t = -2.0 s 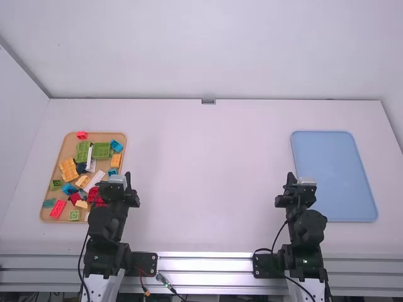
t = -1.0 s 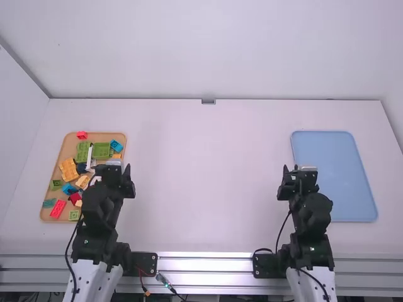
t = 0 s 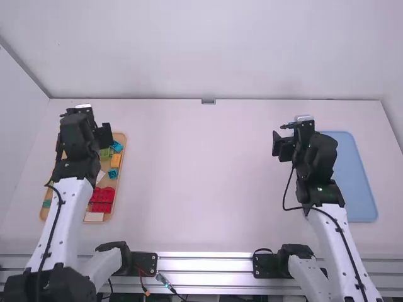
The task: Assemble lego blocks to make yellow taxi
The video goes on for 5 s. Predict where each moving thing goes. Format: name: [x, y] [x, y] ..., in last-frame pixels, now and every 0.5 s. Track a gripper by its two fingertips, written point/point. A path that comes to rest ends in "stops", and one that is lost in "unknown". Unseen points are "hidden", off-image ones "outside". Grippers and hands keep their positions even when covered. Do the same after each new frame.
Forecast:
robot's left gripper: [80, 129]/[106, 126] [46, 162]/[72, 149] [54, 171]/[75, 162] [59, 174]/[79, 167] [60, 170]/[80, 162] [59, 176]/[79, 167] [55, 173]/[75, 163] [52, 173]/[72, 163] [59, 177]/[79, 170] [61, 177]/[80, 170] [64, 176]/[77, 170]
robot's right gripper: [274, 133]/[300, 129] [273, 119]/[303, 114] [272, 119]/[302, 113] [272, 118]/[302, 113] [272, 119]/[302, 113] [272, 119]/[302, 113] [272, 118]/[302, 113] [272, 119]/[302, 113] [267, 117]/[296, 111] stops

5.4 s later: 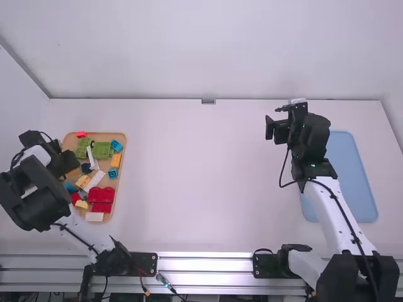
yellow wheeled car base: hidden [151, 137] [199, 166] [207, 180] [205, 184] stops
robot's left gripper: [65, 170]/[78, 164] [121, 141]/[134, 144] [200, 157]/[201, 171] [201, 176]/[200, 189] [199, 173]/[199, 196] [176, 151]/[182, 174] [100, 152]/[121, 163] [52, 172]/[79, 172] [57, 177]/[83, 176] [67, 177]/[87, 181] [71, 179]/[86, 183]

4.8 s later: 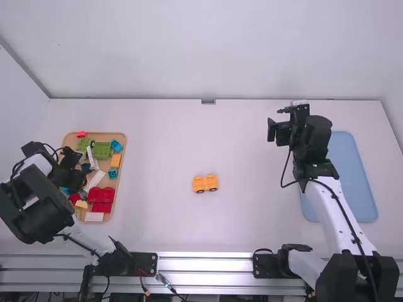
robot's left gripper: [71, 179]/[86, 183] [72, 178]/[86, 182] [76, 178]/[88, 182] [76, 178]/[88, 182] [76, 180]/[87, 183] [76, 180]/[88, 183] [76, 181]/[87, 184] [82, 182]/[86, 182] [80, 172]/[84, 172] [117, 123]/[121, 126] [178, 126]/[181, 129]
robot's right gripper: [269, 119]/[298, 114] [269, 119]/[298, 114] [269, 119]/[298, 114] [269, 119]/[298, 114] [269, 119]/[298, 114] [269, 119]/[298, 114] [269, 119]/[298, 114] [269, 119]/[298, 114] [270, 112]/[299, 112] [238, 116]/[259, 107] [207, 131]/[219, 116]

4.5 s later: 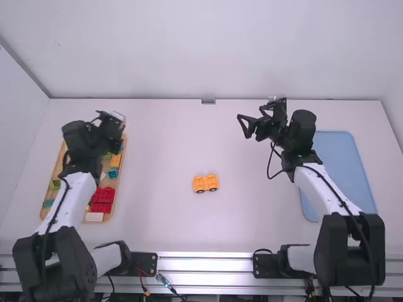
small yellow brick: hidden hidden [216, 125] [215, 124] [214, 123] [218, 123] [219, 123] [212, 126] [208, 128] stops
robot's left gripper: [117, 123]/[121, 126] [178, 126]/[181, 129] [210, 121]/[212, 125] [212, 121]/[215, 125] [213, 121]/[216, 126] [206, 122]/[219, 144] [198, 112]/[200, 138] [201, 116]/[201, 139] [207, 122]/[208, 140] [207, 124]/[208, 136] [207, 127]/[207, 133]
robot's right gripper: [238, 116]/[259, 107] [207, 131]/[219, 116] [206, 127]/[217, 117] [208, 124]/[217, 117] [210, 121]/[215, 118] [216, 120]/[220, 117] [216, 122]/[218, 115] [207, 130]/[207, 121] stops

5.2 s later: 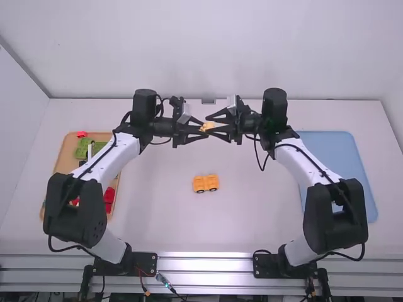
small yellow brick: [207, 127] [208, 134] [229, 158] [230, 167] [231, 177] [231, 180] stops
robot's left gripper: [207, 127]/[207, 133] [206, 133]/[208, 139] [226, 156]/[228, 162] [233, 171]/[234, 177] [230, 175]/[231, 180] [229, 173]/[231, 189] [222, 158]/[225, 181] [193, 156]/[196, 179] [191, 164]/[193, 188] stops
robot's right gripper: [206, 131]/[206, 119] [213, 122]/[222, 101] [267, 118]/[296, 117] [281, 129]/[312, 134] [282, 126]/[314, 131] [282, 126]/[314, 131] [281, 127]/[312, 130] [242, 140]/[263, 123] [224, 161]/[234, 139] [225, 180]/[228, 157] [228, 186]/[230, 169]

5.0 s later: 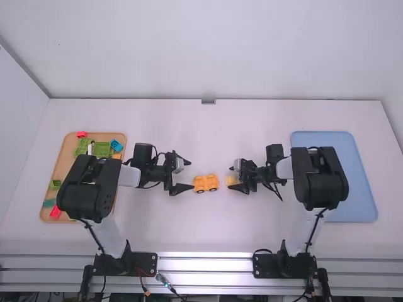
small yellow brick: [232, 181] [232, 181] [231, 181] [224, 178] [216, 180] [215, 179] [217, 179] [214, 179] stops
robot's left gripper: [192, 164]/[194, 187] [192, 164]/[194, 187] [201, 171]/[202, 195] [203, 174]/[206, 197] [205, 180]/[206, 192] stops
robot's right gripper: [228, 186]/[230, 169] [229, 186]/[230, 178] [229, 185]/[230, 179] [223, 182]/[223, 175] [216, 184]/[215, 177] stops

